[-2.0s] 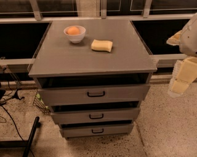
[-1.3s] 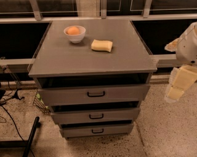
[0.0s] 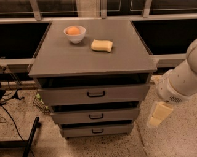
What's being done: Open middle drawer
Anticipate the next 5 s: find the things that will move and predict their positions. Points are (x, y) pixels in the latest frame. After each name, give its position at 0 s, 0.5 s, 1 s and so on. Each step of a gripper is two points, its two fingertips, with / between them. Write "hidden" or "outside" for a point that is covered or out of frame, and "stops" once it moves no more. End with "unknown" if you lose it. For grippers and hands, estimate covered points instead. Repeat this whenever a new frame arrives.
robot gripper: (152, 78)/(151, 126) (147, 88)/(142, 132) (142, 93)/(136, 135) (138, 97)/(131, 137) (134, 102)/(126, 140) (128, 105)/(121, 140) (124, 106)/(115, 139) (122, 106)/(114, 138) (119, 106)/(112, 136) (117, 105)/(111, 135) (117, 105)/(111, 132)

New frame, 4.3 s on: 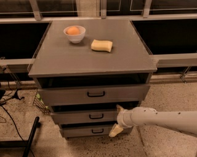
gray drawer with black handle: (96, 114) (96, 114) (96, 114) (96, 114) (96, 114) (96, 115) (96, 116) (96, 117) (96, 118) (96, 119) (96, 120)
robot gripper: (117, 105)/(111, 136) (117, 105)/(111, 133) (117, 104)/(111, 130) (116, 104)/(111, 128) (116, 105)/(110, 127) (116, 106)/(111, 128) (118, 107)/(113, 131) (121, 110)/(116, 135) (123, 112)/(119, 138) (125, 114)/(121, 140) (127, 117)/(123, 142)

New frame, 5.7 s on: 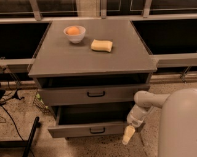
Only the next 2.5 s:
gray drawer with black handle: (96, 121) (96, 123) (96, 123) (96, 124) (97, 126) (97, 128)
robot gripper: (128, 118)/(124, 144) (128, 120)/(126, 145) (127, 121)/(126, 146) (130, 123)/(131, 150) (132, 126)/(135, 154) (134, 129)/(136, 156)

